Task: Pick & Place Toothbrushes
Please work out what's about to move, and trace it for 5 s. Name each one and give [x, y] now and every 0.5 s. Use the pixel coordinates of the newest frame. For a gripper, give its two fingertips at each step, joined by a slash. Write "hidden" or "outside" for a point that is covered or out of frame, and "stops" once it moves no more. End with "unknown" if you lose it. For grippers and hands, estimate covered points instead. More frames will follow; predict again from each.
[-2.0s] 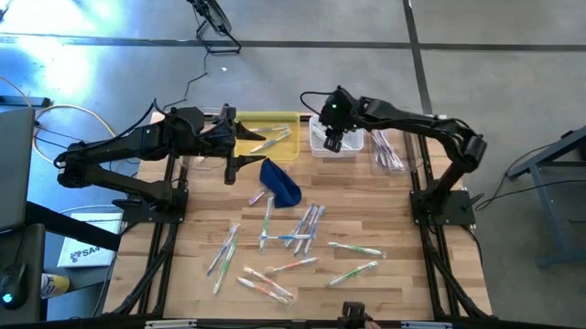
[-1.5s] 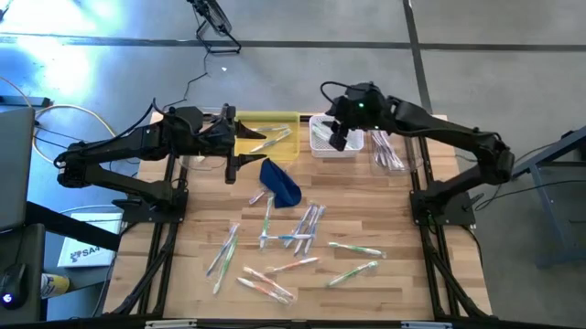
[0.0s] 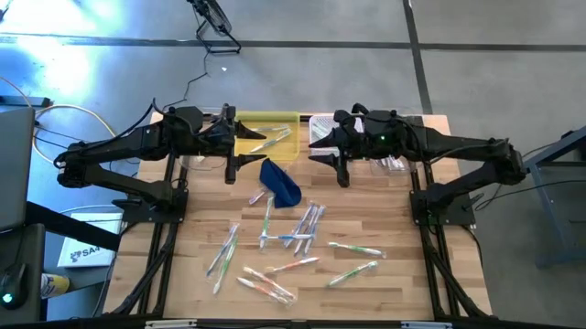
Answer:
robot's left gripper: [266, 137]/[267, 154] [269, 142]/[269, 158] [277, 165]/[274, 182] [274, 181]/[272, 197] [252, 208]/[253, 221] [227, 222]/[234, 233] [231, 227]/[239, 237] [219, 229]/[228, 238] [222, 230]/[230, 239] [230, 223]/[239, 231] [230, 222]/[238, 230]
robot's right gripper: [310, 156]/[310, 147] [310, 168]/[309, 158] [318, 178]/[318, 169] [320, 185]/[320, 185] [323, 186]/[323, 186] [325, 189]/[325, 189] stops

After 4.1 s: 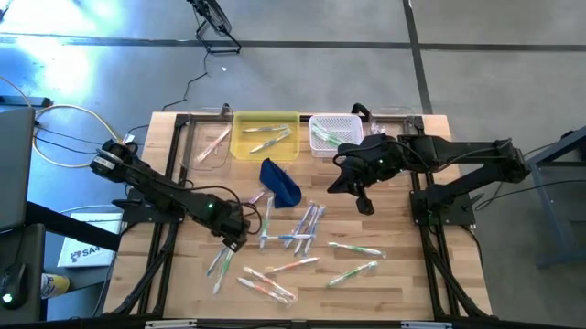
blue wrapped toothbrush: [222, 249] [222, 249] [222, 249] [222, 249] [221, 249] [218, 246] [221, 240] [244, 217] [262, 172] [266, 135] [266, 128]
robot's left gripper: [223, 229]/[232, 237] [230, 221]/[239, 228] [228, 223]/[237, 230] [231, 225]/[240, 232] [229, 225]/[238, 231] [229, 223]/[231, 224] [232, 221]/[233, 222] [257, 208]/[258, 209] [287, 156]/[288, 158] [283, 119]/[284, 120] [285, 117]/[285, 118]
robot's right gripper: [329, 191]/[329, 191] [328, 189]/[328, 189] [327, 189]/[327, 189] [323, 192]/[323, 192] [323, 192]/[323, 192] [323, 192]/[323, 192] [327, 198]/[327, 198] [342, 207]/[342, 207] [351, 216]/[351, 216] [348, 205]/[348, 205] [347, 197]/[347, 197]

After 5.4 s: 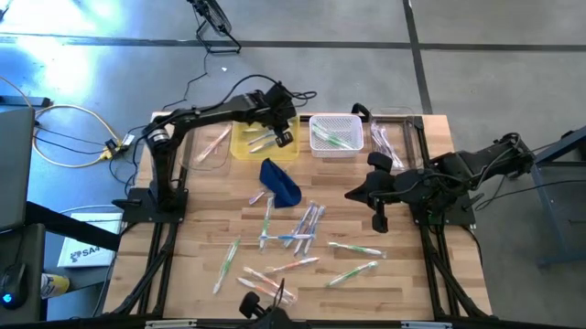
robot's left gripper: [286, 125]/[286, 126] [285, 125]/[286, 128] [284, 123]/[287, 129] [284, 123]/[287, 130] [288, 123]/[291, 130] [301, 122]/[302, 131] [279, 153]/[280, 164] [272, 202]/[268, 213] [267, 219]/[262, 230] [267, 216]/[264, 227] [239, 228]/[240, 235]
robot's right gripper: [346, 196]/[346, 196] [346, 196]/[346, 196] [346, 196]/[346, 196] [346, 196]/[346, 196] [345, 195]/[345, 195] [344, 195]/[344, 195] [344, 196]/[344, 196] [342, 208]/[342, 208] [326, 220]/[326, 220] [315, 225]/[315, 225] [315, 225]/[315, 225]

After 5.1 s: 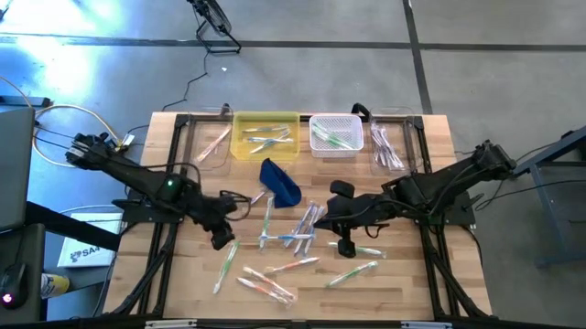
green wrapped toothbrush: [226, 265] [226, 265] [226, 265] [226, 265] [226, 265] [225, 265] [223, 263] [222, 262] [234, 247] [269, 214] [293, 194]
robot's left gripper: [232, 230]/[235, 237] [224, 247]/[229, 253] [221, 254]/[227, 258] [225, 256]/[231, 261] [227, 257]/[233, 262] [227, 257]/[233, 262] [226, 257]/[227, 258] [225, 256]/[226, 257] [237, 243]/[237, 243] [278, 215]/[278, 216] [303, 183]/[303, 183]
robot's right gripper: [316, 225]/[316, 225] [316, 225]/[316, 225] [316, 225]/[316, 225] [317, 225]/[317, 225] [318, 225]/[318, 225] [317, 225]/[317, 225] [317, 225]/[317, 225] [317, 225]/[317, 225] [320, 222]/[320, 222] [329, 214]/[329, 214] [332, 197]/[332, 197]

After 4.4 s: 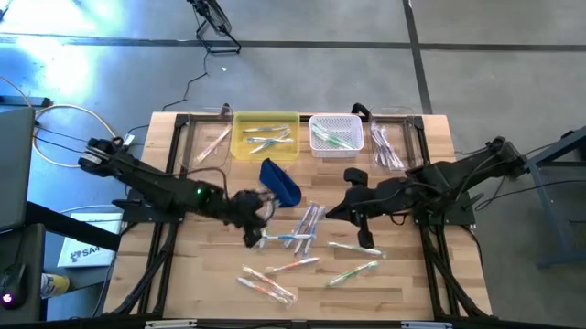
green wrapped toothbrush: [264, 218] [288, 198] [305, 186] [307, 189] [309, 190] [309, 191] [309, 192] [310, 193] [316, 190] [322, 168] [328, 147]
robot's left gripper: [266, 222]/[267, 223] [301, 185]/[301, 186] [308, 184]/[308, 184] [311, 186]/[310, 187] [312, 186]/[312, 187] [312, 186]/[312, 187] [312, 188]/[311, 189] [312, 186]/[310, 194] [311, 172]/[307, 188] [309, 157]/[306, 171] [278, 131]/[277, 147]
robot's right gripper: [328, 215]/[328, 215] [333, 202]/[333, 202] [328, 180]/[328, 180] [320, 186]/[321, 174] [307, 190]/[309, 175] [307, 185]/[307, 179] [307, 183]/[307, 182] [307, 186]/[307, 185] [317, 181]/[317, 180] [329, 167]/[330, 166] [328, 134]/[329, 133]

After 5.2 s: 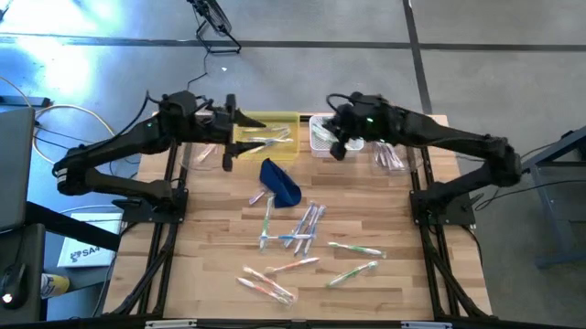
robot's left gripper: [267, 127]/[266, 143] [263, 123]/[263, 140] [262, 126]/[262, 143] [262, 127]/[262, 144] [261, 131]/[261, 147] [267, 147]/[265, 163] [274, 167]/[272, 183] [278, 177]/[276, 193] stops
robot's right gripper: [323, 124]/[324, 123] [318, 117]/[318, 117] [323, 124]/[325, 120] [320, 121]/[326, 111] [327, 142]/[327, 141] [330, 169]/[330, 169] [328, 181]/[328, 181] [349, 177]/[349, 177] [360, 182]/[360, 182] [363, 184]/[363, 184] [374, 180]/[374, 180]

